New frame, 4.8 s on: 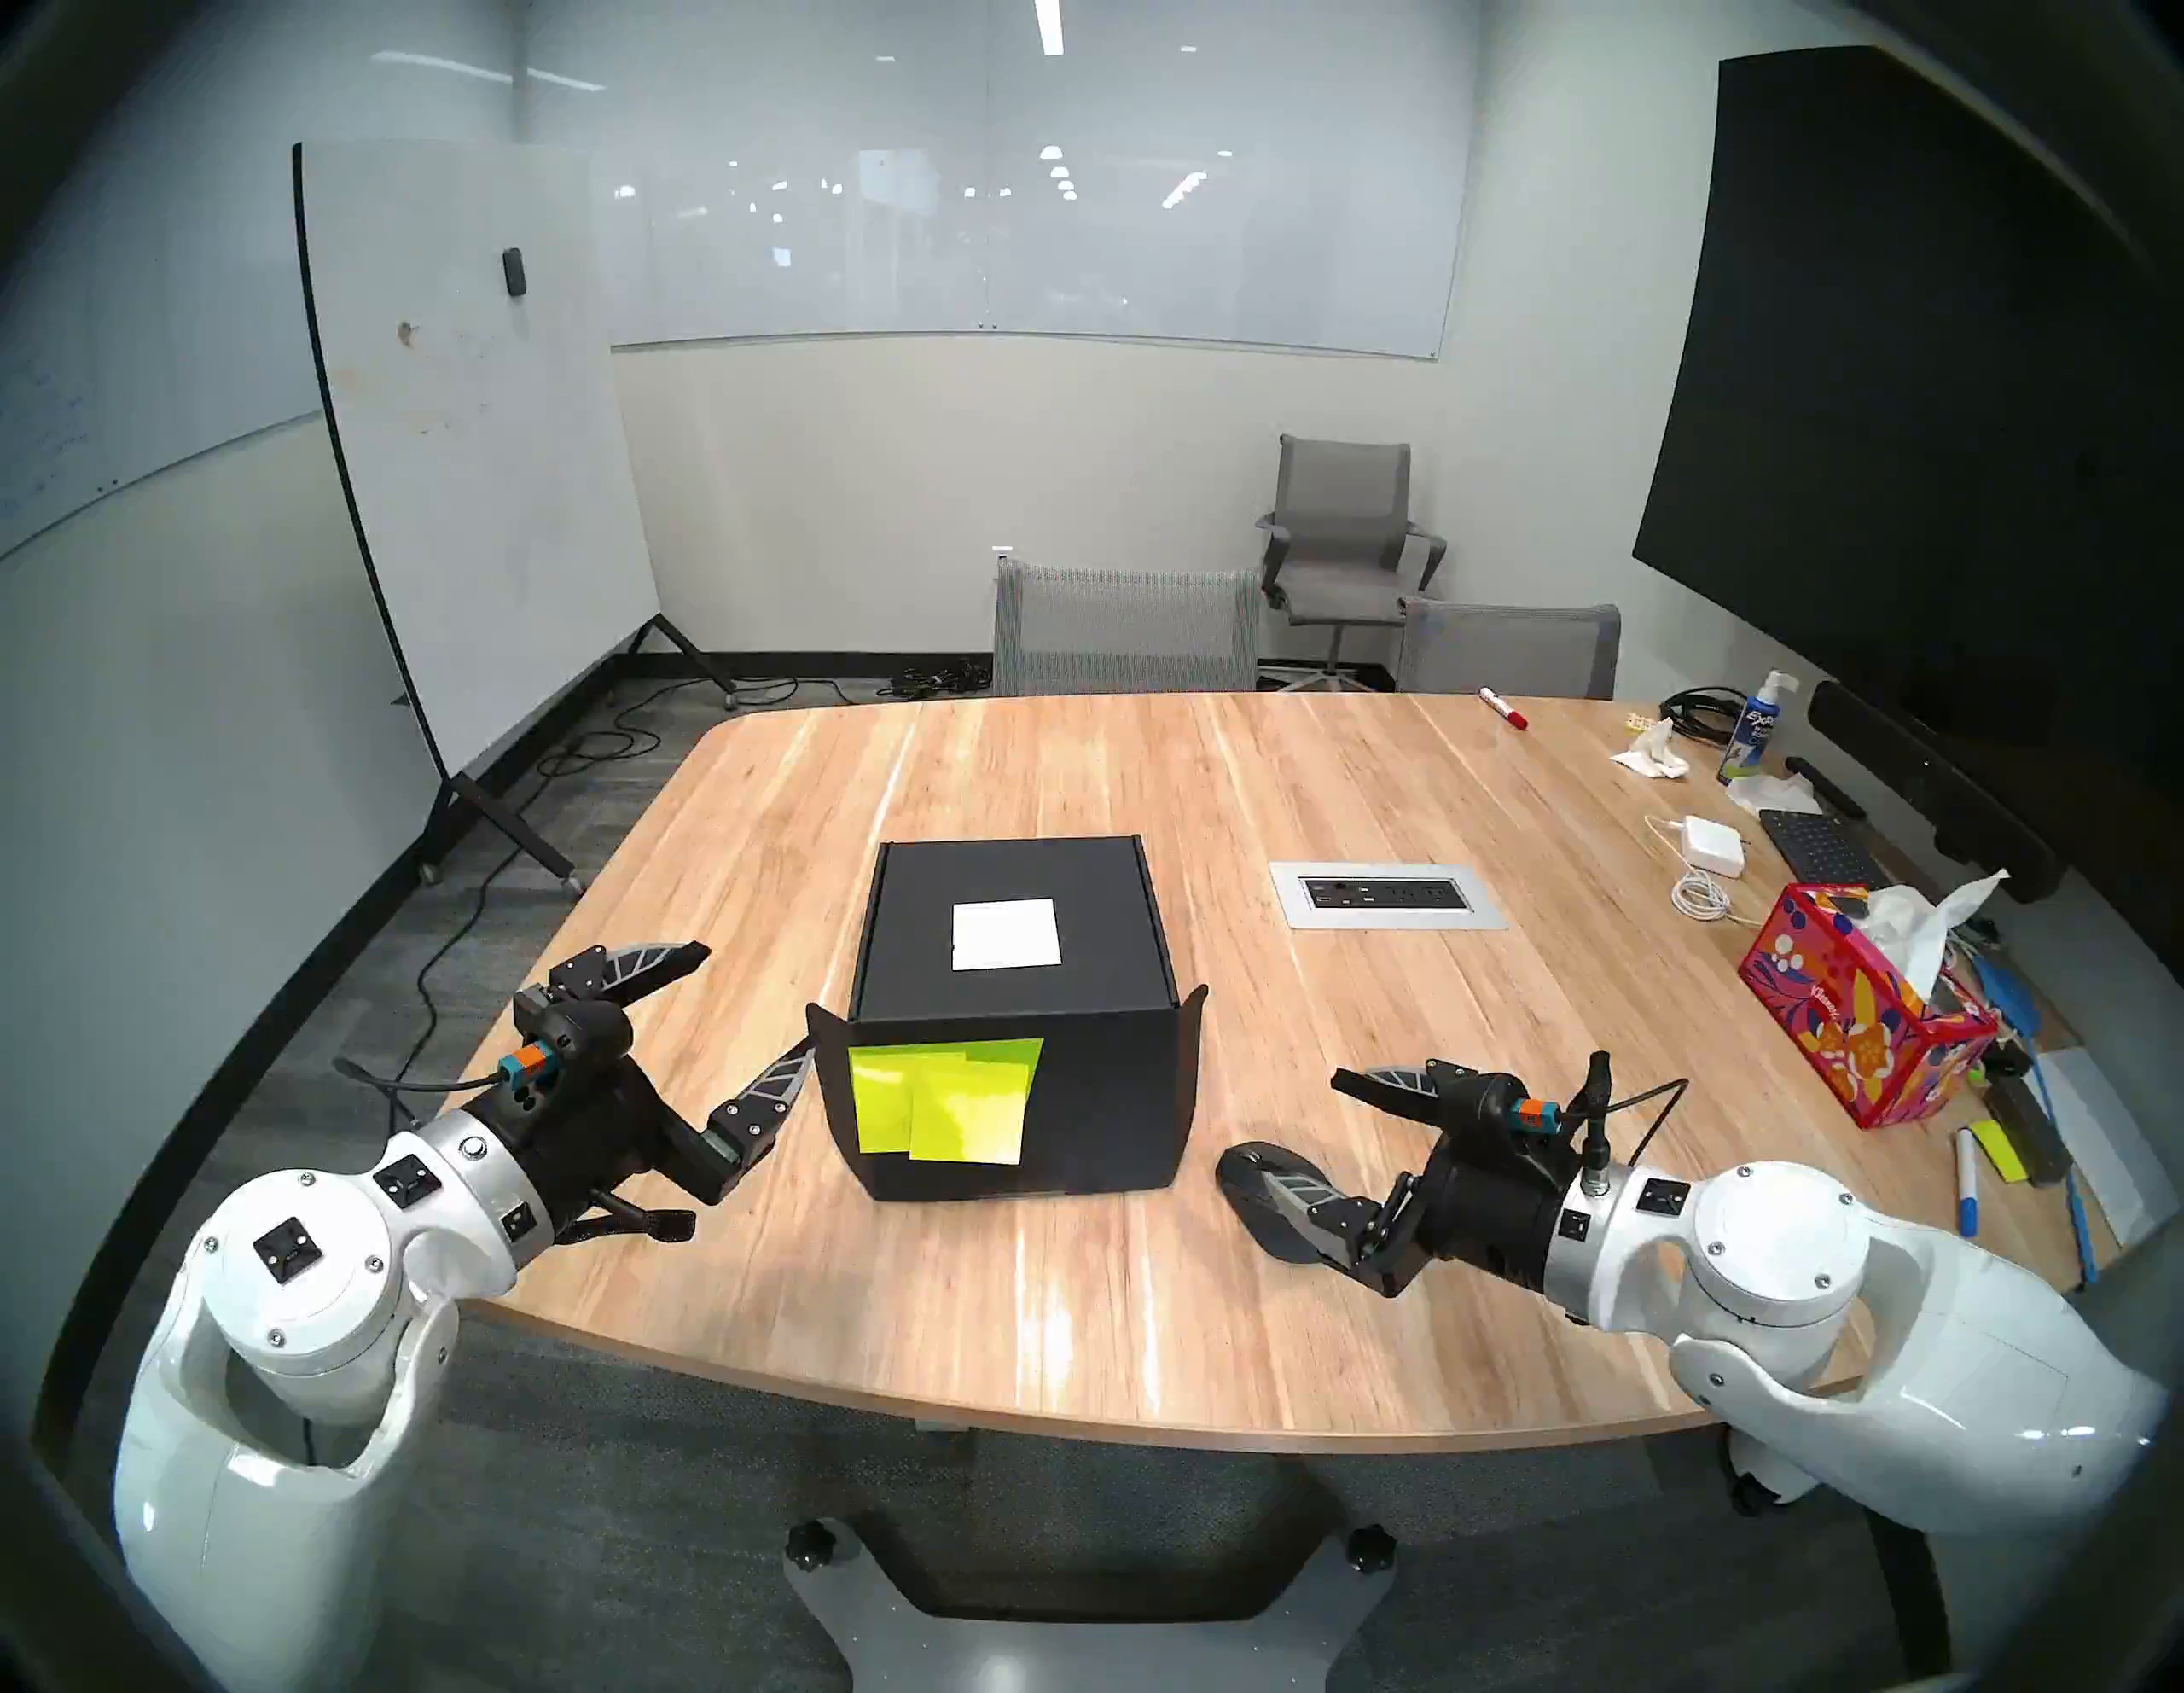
robot's left gripper: (715, 949)/(814, 1027) (715, 949)/(814, 1027) (715, 949)/(814, 1027) (715, 949)/(814, 1027) (715, 949)/(814, 1027) (717, 949)/(816, 1027) (755, 966)/(847, 1046) (780, 967)/(863, 1050) (805, 966)/(883, 1040) (795, 932)/(868, 1006) (764, 960)/(825, 1036)

